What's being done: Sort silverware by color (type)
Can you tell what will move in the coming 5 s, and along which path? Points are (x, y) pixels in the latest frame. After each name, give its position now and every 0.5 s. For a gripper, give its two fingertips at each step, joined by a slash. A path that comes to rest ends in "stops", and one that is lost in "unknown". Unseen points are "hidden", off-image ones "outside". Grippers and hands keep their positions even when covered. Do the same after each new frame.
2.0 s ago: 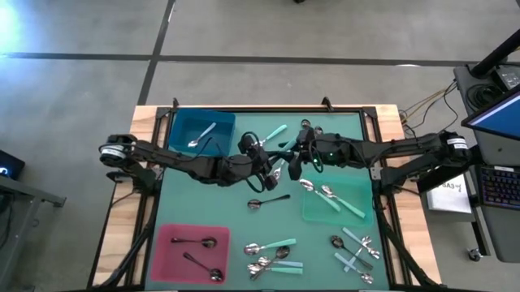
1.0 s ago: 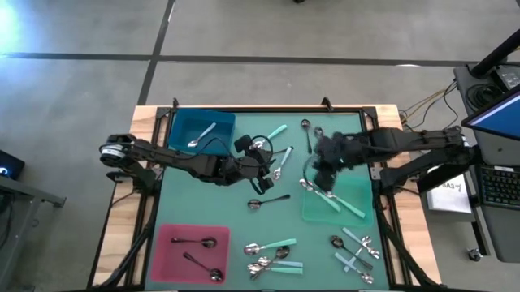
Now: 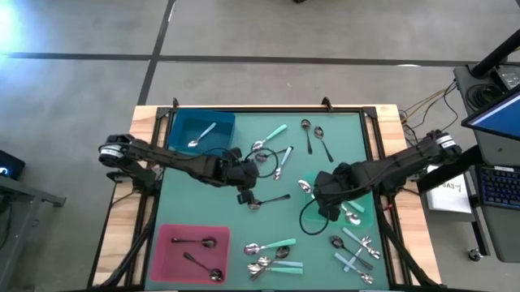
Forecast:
black spoon: (268, 201) (268, 201) (268, 201) (267, 201) (260, 199) (256, 198) hidden hidden hidden hidden hidden
robot's left gripper: (250, 173)/(252, 178) (263, 191)/(264, 196) (269, 200)/(270, 205) (265, 202)/(266, 203) (268, 195)/(268, 195) (237, 215)/(237, 215) (182, 247)/(182, 247) (185, 241)/(187, 246) (220, 237)/(222, 244) stops
robot's right gripper: (327, 199)/(331, 190) (316, 198)/(319, 189) (316, 198)/(319, 189) (316, 198)/(319, 189) (316, 198)/(319, 189) (316, 196)/(319, 187) (316, 195)/(319, 187) (324, 213)/(328, 205) (344, 237)/(350, 230) (346, 262)/(352, 255) (342, 267)/(348, 260)

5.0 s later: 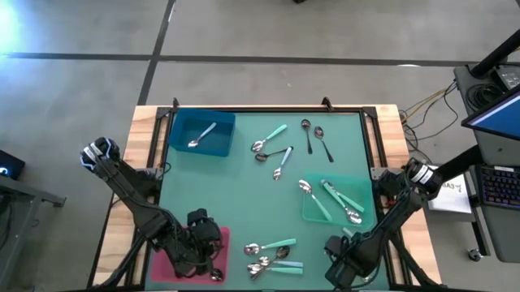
blue-handled spoon: (354, 268) (354, 268) hidden (282, 220) (275, 221) (267, 223) (262, 217) (238, 176) (207, 119) (212, 123) (215, 125)
robot's left gripper: (222, 240)/(223, 247) (223, 241)/(224, 247) (225, 238)/(226, 245) (253, 228)/(254, 235) (266, 220)/(267, 228) (270, 219)/(271, 226) (271, 218)/(271, 220) (239, 170)/(240, 171) (203, 122)/(204, 124) (201, 117)/(204, 122) (229, 139)/(230, 143)
robot's right gripper: (342, 267)/(348, 260) (343, 263)/(345, 260) (337, 255)/(338, 253) (284, 219)/(284, 216) (264, 220)/(264, 217) (260, 222)/(260, 219) (261, 225)/(261, 219) (299, 215)/(302, 204) (310, 243)/(314, 235) (328, 249)/(332, 243) (342, 257)/(346, 250)

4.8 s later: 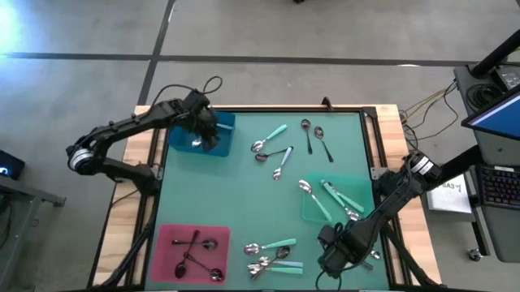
black spoon: (351, 252) (351, 252) (351, 252) (351, 252) hidden hidden (268, 217) (268, 217) (267, 217) (266, 217) (254, 225)
robot's left gripper: (218, 134)/(220, 139) (238, 143)/(239, 148) (247, 146)/(247, 151) (247, 133)/(247, 139) (233, 183)/(233, 189) (261, 214)/(259, 222) (276, 220)/(274, 228) (271, 212)/(270, 219) (277, 213)/(276, 221) (277, 218)/(277, 218) (266, 228)/(266, 228)
robot's right gripper: (339, 256)/(343, 249) (349, 257)/(352, 250) (350, 255)/(353, 248) (351, 249)/(351, 247) (344, 235)/(344, 234) (277, 211)/(277, 211) (265, 214)/(265, 214) (268, 213)/(268, 213) (266, 215)/(266, 215) (266, 217)/(266, 216) (289, 226)/(290, 218)

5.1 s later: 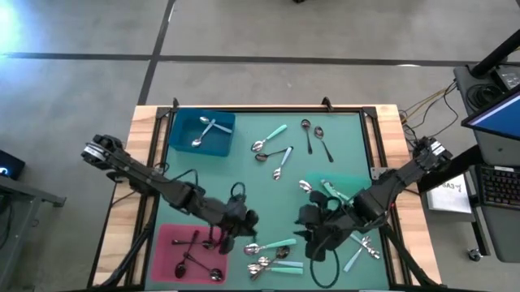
black spoon: (250, 228) hidden hidden (207, 260) stops
blue-handled spoon: (357, 254) (357, 254) hidden hidden hidden hidden hidden hidden hidden hidden (317, 229)
blue-handled spoon: (362, 243) (362, 243) (362, 243) (362, 243) (362, 243) hidden hidden hidden hidden hidden (345, 255)
robot's left gripper: (256, 236)/(256, 236) (199, 257)/(199, 257) (194, 260)/(194, 264) (210, 259)/(208, 266) (218, 256)/(215, 263) (220, 253)/(217, 261) (221, 251)/(219, 258) (222, 250)/(220, 258) (222, 250)/(220, 257) (224, 246)/(222, 254) (226, 244)/(223, 252)
robot's right gripper: (295, 233)/(296, 224) (330, 251)/(332, 246) (356, 268)/(358, 260) (354, 268)/(353, 262) (349, 270)/(348, 264) (347, 269)/(344, 262) (343, 267)/(340, 261) (340, 263)/(338, 257) (340, 262)/(337, 257) (336, 258)/(335, 256) (316, 237)/(316, 235)

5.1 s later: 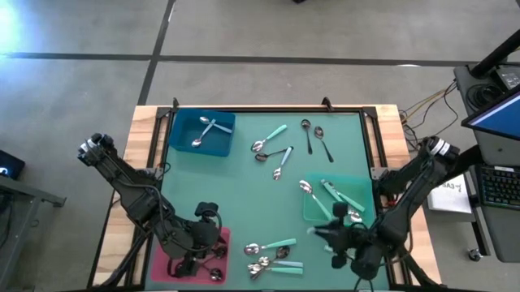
blue-handled spoon: (317, 229) (301, 232) (283, 237) (278, 242) (275, 240) (262, 194) (227, 160) (199, 133) (197, 138) stops
robot's left gripper: (226, 244)/(224, 252) (248, 238)/(247, 246) (274, 231)/(274, 238) (279, 236)/(278, 244) (281, 236)/(281, 238) (261, 188)/(261, 189) (211, 133)/(211, 134) (204, 125)/(206, 130) (212, 120)/(214, 125) (219, 127)/(220, 132) (234, 141)/(235, 146)
robot's right gripper: (314, 229)/(314, 227) (299, 234)/(299, 232) (279, 240)/(279, 238) (274, 243)/(274, 241) (274, 244)/(273, 242) (283, 212)/(286, 197) (314, 195)/(319, 185) (321, 204)/(326, 195) (320, 207)/(325, 198) (313, 195)/(318, 186) (294, 170)/(295, 161)

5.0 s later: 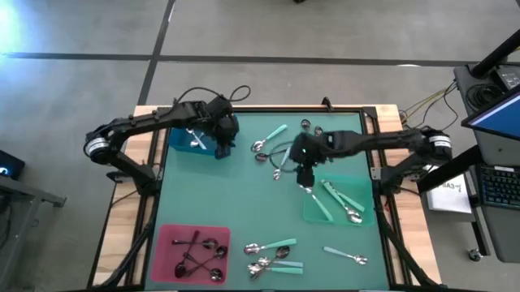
blue-handled spoon: (282, 164) (282, 164) (284, 165) (282, 163) (276, 160) (270, 156) (268, 147) (261, 141) (260, 142) (263, 154) (264, 161)
robot's left gripper: (234, 141)/(235, 146) (235, 144)/(235, 149) (234, 144)/(234, 149) (234, 144)/(234, 149) (232, 145)/(233, 150) (241, 147)/(242, 152) (265, 139)/(265, 145) (265, 137)/(266, 143) (266, 139)/(266, 145) (266, 143)/(266, 144) (251, 152)/(252, 153)
robot's right gripper: (294, 170)/(295, 161) (289, 168)/(284, 160) (289, 164)/(285, 157) (288, 162)/(287, 160) (287, 159)/(287, 158) (275, 160)/(275, 159) (267, 151)/(267, 150) (261, 142)/(260, 141) (259, 138)/(259, 138) (260, 139)/(260, 138) (271, 141)/(271, 140)

